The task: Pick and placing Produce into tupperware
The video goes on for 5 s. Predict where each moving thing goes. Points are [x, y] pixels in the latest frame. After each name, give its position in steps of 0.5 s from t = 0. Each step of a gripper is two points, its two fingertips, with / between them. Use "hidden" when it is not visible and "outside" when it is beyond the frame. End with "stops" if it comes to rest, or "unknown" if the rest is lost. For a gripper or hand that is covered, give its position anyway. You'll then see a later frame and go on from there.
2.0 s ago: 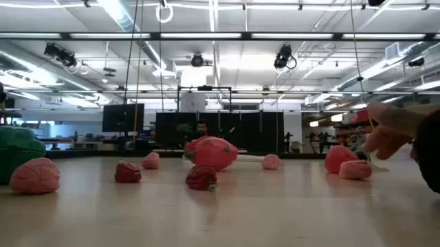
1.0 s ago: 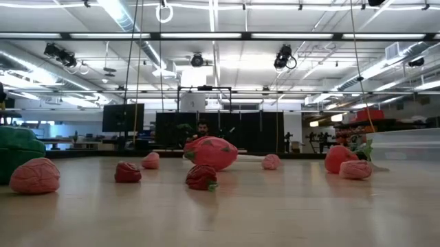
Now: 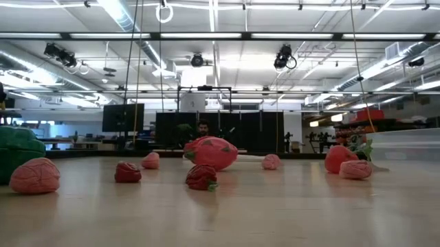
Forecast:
robot's right gripper: outside outside [321, 85]/[319, 86] [339, 134]/[339, 135] [345, 151]/[346, 150] [349, 159]/[350, 156] [343, 158]/[344, 155] [342, 156]/[342, 155] [328, 141]/[328, 141] [383, 86]/[383, 86] outside

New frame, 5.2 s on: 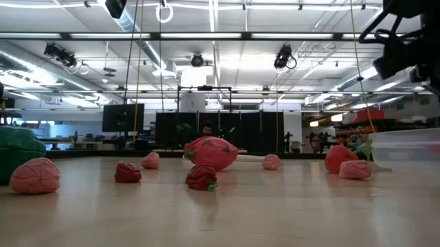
red toy radish: hidden [411, 154] [404, 154] stops
red toy radish with green leaves: [344, 158] [344, 158] [344, 158] [344, 159] [342, 159] [356, 129] [404, 115] [433, 138] [435, 152] stops
robot's right gripper: outside [431, 131]/[423, 128] [339, 77]/[337, 83] [355, 128]/[358, 132] [363, 163]/[365, 162] [355, 139]/[355, 139] [408, 76]/[408, 76] outside outside [361, 101]/[352, 108] [360, 159]/[346, 159]

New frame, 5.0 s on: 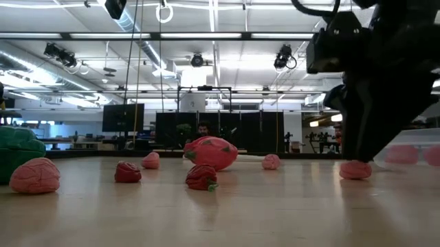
wrinkled pink oval toy fruit: [355, 169] [382, 169] [408, 169] [409, 169] [402, 161] [369, 123] hidden hidden hidden hidden hidden
robot's left gripper: outside outside outside outside outside outside outside outside outside [164, 44]/[164, 34] [197, 106]/[201, 95]
robot's right gripper: [360, 159]/[346, 159] [358, 181]/[345, 175] [380, 172]/[367, 165] [407, 174]/[392, 166] [412, 179]/[401, 172] [359, 125]/[358, 124] outside [433, 140]/[428, 134] [303, 97]/[303, 101] [285, 134]/[287, 133] [282, 80]/[286, 83]

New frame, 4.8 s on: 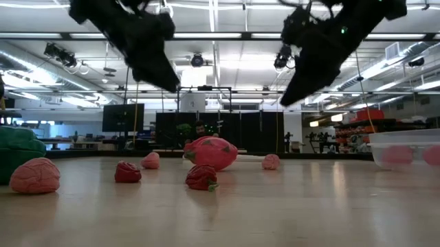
pink toy dragon fruit: [211, 154] [211, 154] [210, 154] [223, 143] [289, 72] [384, 58] [423, 123] [425, 149] stops
robot's left gripper: [178, 93]/[181, 85] [209, 131]/[212, 121] [219, 158]/[221, 155] [222, 166]/[226, 164] [305, 80]/[318, 68] [398, 56]/[425, 41] [413, 96]/outside [409, 105]/[435, 101] [417, 105]/[420, 104] [348, 91]/[348, 91] [255, 54]/[255, 54]
robot's right gripper: [281, 104]/[284, 106] [292, 69]/[294, 73] [303, 82]/[306, 85] [309, 86]/[311, 88] [320, 9]/[321, 16] outside outside/[326, 1] outside/[325, 4] outside/[326, 5] [386, 62]/[386, 64] [414, 94]/[414, 94]

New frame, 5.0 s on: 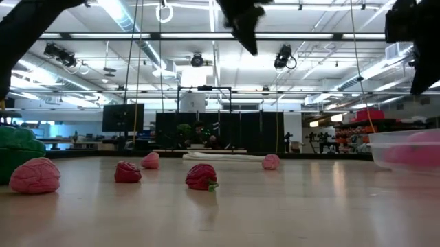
red toy radish: [398, 155] [398, 155] [371, 154] [337, 154] [333, 154] [333, 154] [333, 154] [333, 154] [334, 154] [341, 154] [347, 154]
red toy radish with green leaves: hidden hidden [437, 156] [400, 156] [395, 156] [395, 156] [395, 156] [395, 156] [397, 156] [406, 156] [414, 156]
pink toy dragon fruit: [424, 149] [423, 148] [397, 148] [349, 149] [343, 149] [343, 149] [343, 149] [343, 149] [345, 149] [356, 149] [367, 149]
wrinkled pink round toy fruit: [271, 162] [271, 162] [271, 162] [271, 162] [271, 162] [271, 162] [271, 162] [271, 162] [276, 161] [299, 159] [321, 157]
clear plastic tupperware: [410, 151] [410, 151] [397, 151] [368, 150] [364, 150] [364, 150] [364, 150] [364, 150] [365, 150] [373, 151] [380, 151]
robot's left gripper: [255, 54]/[255, 54] outside outside outside [200, 46]/[203, 41] [246, 106]/[248, 98] [259, 152]/[265, 152] [265, 165]/[273, 166] [272, 166]/[277, 166] [328, 87]/[329, 86] [349, 120]/[357, 120]
robot's right gripper: [414, 94]/[414, 94] [395, 137]/[395, 137] [348, 150]/[348, 150] [288, 121]/[288, 121] [278, 45]/[277, 51] [283, 21]/[281, 28] [284, 22]/[282, 29] [284, 22]/[282, 29] [284, 22]/[282, 30] [288, 20]/[286, 27] [291, 20]/[290, 27]

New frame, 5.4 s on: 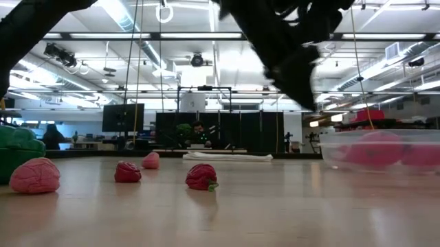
red toy radish: [353, 154] [353, 154] [353, 154] [353, 154] [353, 154] [346, 154] [313, 154] [275, 154] [252, 154] stops
red toy radish with green leaves: [421, 156] [421, 156] [421, 156] [421, 156] [421, 156] [414, 156] [372, 157] [329, 156] [303, 156] stops
pink toy dragon fruit: [375, 150] [375, 150] [375, 150] [375, 150] [375, 150] [373, 149] [331, 149] [292, 148] [269, 148] stops
clear plastic tupperware: [386, 151] [386, 151] [386, 151] [386, 151] [386, 151] [376, 151] [338, 151] [298, 150] [274, 150] stops
robot's left gripper: [305, 108]/[314, 111] [183, 110]/[182, 111] [123, 90]/[123, 90] [99, 105]/[99, 105] [105, 106]/[105, 106] [106, 106]/[106, 106] [106, 106]/[106, 106] [122, 111]/[121, 113] [145, 132]/[146, 133] [147, 156]/[150, 159] [153, 163]/[156, 165]
robot's right gripper: [300, 29]/[299, 35] [369, 62]/[368, 63] outside outside outside outside [386, 157]/[386, 157] [324, 140]/[325, 140] [312, 88]/[312, 89] [312, 83]/[313, 83] [312, 83]/[312, 83]

